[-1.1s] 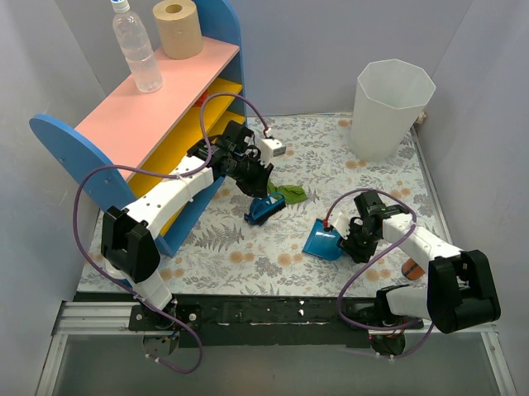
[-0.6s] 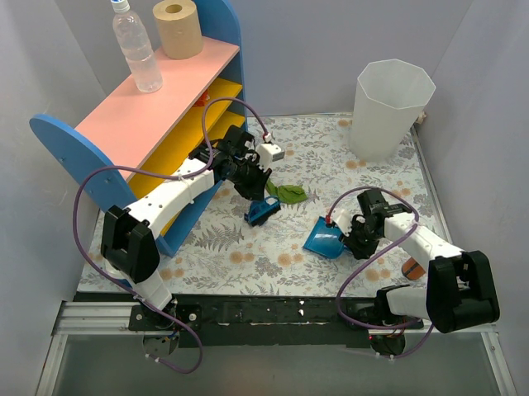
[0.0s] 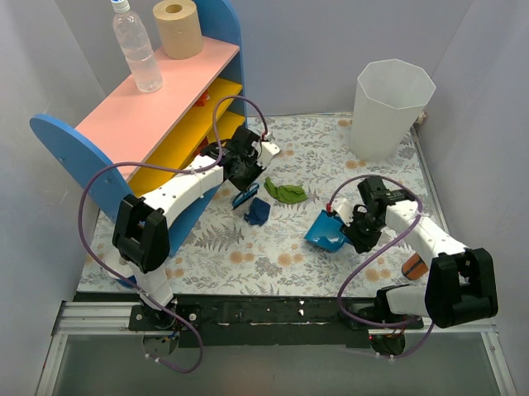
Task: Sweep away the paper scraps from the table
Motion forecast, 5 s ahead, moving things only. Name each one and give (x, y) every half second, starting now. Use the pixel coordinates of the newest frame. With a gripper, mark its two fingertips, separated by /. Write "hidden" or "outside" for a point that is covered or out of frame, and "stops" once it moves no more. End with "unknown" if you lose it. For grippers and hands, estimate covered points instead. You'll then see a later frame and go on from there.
blue hand brush: (246, 194) (274, 197) (296, 180) (290, 163) (296, 183) (308, 202) (288, 185) (261, 185) (249, 196) (252, 202) (256, 202)
blue dustpan: (330, 233) (334, 236) (338, 241) (338, 241) (336, 236) (331, 228) (326, 226) (325, 198) (346, 124) (404, 69) (437, 71)
green paper scrap: (287, 193) (291, 190) (295, 187) (291, 188) (299, 201) (312, 226) (301, 223) (299, 192) (325, 109) (391, 50) (426, 61)
dark blue paper scrap: (258, 212) (281, 214) (309, 202) (308, 183) (316, 197) (327, 222) (317, 219) (317, 192) (341, 122) (400, 71) (432, 78)
robot's left gripper: (247, 187)/(249, 188) (280, 191)/(281, 192) (293, 171)/(295, 172) (287, 157)/(288, 159) (294, 179)/(295, 180) (305, 189)/(306, 190) (289, 171)/(290, 172) (255, 174)/(257, 176) (249, 191)/(251, 192) (252, 193)/(254, 195) (255, 193)/(257, 195)
robot's right gripper: (358, 251)/(360, 247) (365, 255)/(367, 251) (368, 255)/(370, 250) (368, 256)/(370, 251) (367, 248)/(369, 244) (361, 240)/(363, 236) (353, 243)/(355, 239) (347, 223)/(349, 218) (353, 146)/(358, 142) (404, 104)/(411, 103) (437, 108)/(444, 106)

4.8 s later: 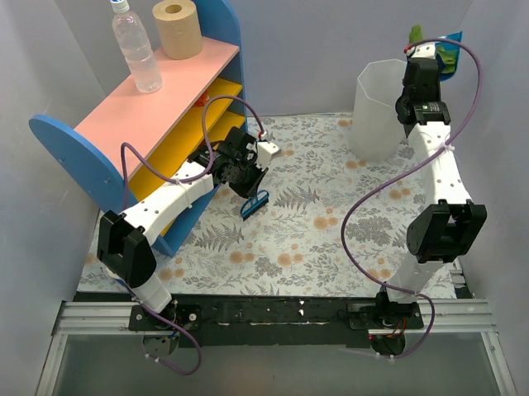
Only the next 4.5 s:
blue hand brush: (254, 203) (259, 200) (261, 200) (264, 199) (270, 203) (279, 223) (276, 231) stops
blue dustpan: (441, 61) (431, 84) (429, 81) (424, 72) (365, 109) (331, 209) (332, 207) (333, 216) stops
green paper scrap: (431, 48) (421, 80) hidden hidden hidden hidden hidden hidden hidden hidden
dark blue paper scrap: (436, 66) (428, 93) hidden hidden hidden hidden hidden hidden hidden hidden
robot's left gripper: (253, 194)/(255, 195) (259, 190)/(261, 191) (260, 191)/(262, 192) (262, 189)/(263, 190) (268, 193)/(269, 194) (277, 212)/(278, 213) (275, 220)/(276, 221) (266, 211)/(274, 218) (262, 193)/(275, 205) (265, 163)/(285, 181)
robot's right gripper: (431, 102)/(438, 101) (442, 118)/(447, 115) (444, 117)/(449, 113) (432, 106)/(438, 104) (375, 148)/(381, 144) (355, 235)/(358, 231) (356, 231)/(360, 227) (355, 237)/(362, 230) (351, 233)/(364, 220) (357, 181)/(382, 171)

